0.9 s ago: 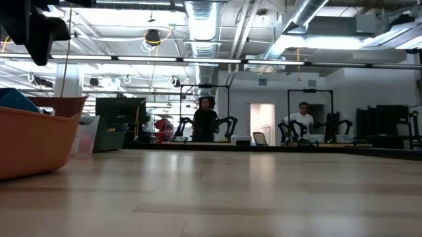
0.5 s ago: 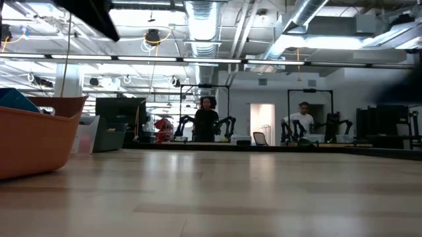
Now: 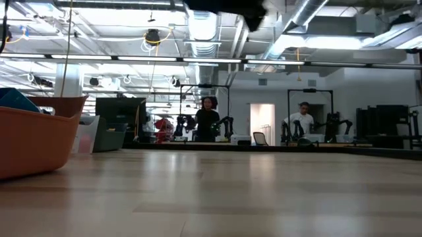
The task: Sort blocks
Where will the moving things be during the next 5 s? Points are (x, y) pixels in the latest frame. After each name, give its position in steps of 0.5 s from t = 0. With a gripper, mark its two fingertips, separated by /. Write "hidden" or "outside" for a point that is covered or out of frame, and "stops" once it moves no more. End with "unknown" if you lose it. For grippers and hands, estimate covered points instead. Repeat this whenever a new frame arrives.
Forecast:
dark blue block: (202, 0) (185, 0) (184, 0) (184, 1) (130, 7) hidden hidden hidden hidden hidden hidden
robot's left gripper: outside outside outside outside (157, 21)/(153, 25) outside outside outside outside (80, 2)/outside outside
robot's right gripper: outside/(196, 3) outside outside outside outside (224, 58)/(228, 72) (233, 68)/(236, 79) (248, 20)/(248, 33) (295, 20)/(292, 32) (320, 22)/(315, 32) (344, 26)/(334, 36)

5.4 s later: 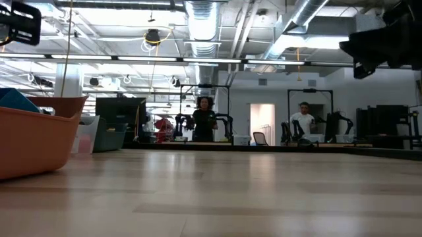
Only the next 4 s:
robot's right gripper: (348, 38)/(340, 44) (348, 50)/(340, 57) stops

